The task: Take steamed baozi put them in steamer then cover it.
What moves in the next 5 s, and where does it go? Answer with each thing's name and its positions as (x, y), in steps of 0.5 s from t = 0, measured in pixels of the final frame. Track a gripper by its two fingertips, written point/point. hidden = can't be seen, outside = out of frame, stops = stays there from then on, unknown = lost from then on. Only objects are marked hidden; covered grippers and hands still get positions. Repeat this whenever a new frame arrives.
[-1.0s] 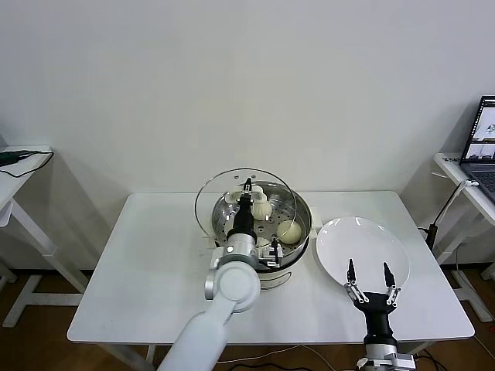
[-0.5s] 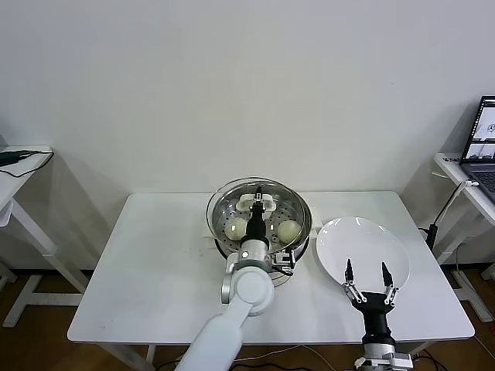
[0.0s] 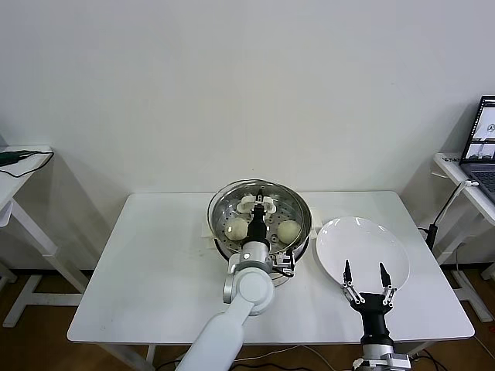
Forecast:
robot's left gripper: (261, 188)/(260, 191) (263, 186)/(262, 189) (266, 184)/(266, 187) (267, 188)/(267, 191) (267, 189)/(267, 192) (268, 190)/(268, 193) (275, 186)/(276, 201) (269, 188)/(274, 211) (221, 191)/(233, 214) (142, 192)/(177, 209) (108, 216)/(149, 226)
robot's right gripper: (384, 265)/(349, 262) (381, 266)/(347, 263) (380, 266)/(345, 264) (378, 266)/(344, 264) (378, 266)/(344, 264) (378, 265)/(343, 263) (377, 264)/(343, 262) (377, 263)/(343, 262) (378, 260)/(344, 259) (376, 249)/(341, 249) (371, 241)/(336, 242)

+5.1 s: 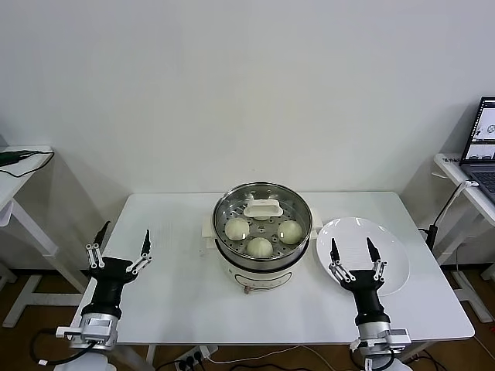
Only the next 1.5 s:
robot's left gripper: (107, 220)/(148, 229) (104, 230)/(146, 238) (105, 235)/(146, 243) (104, 236)/(145, 244)

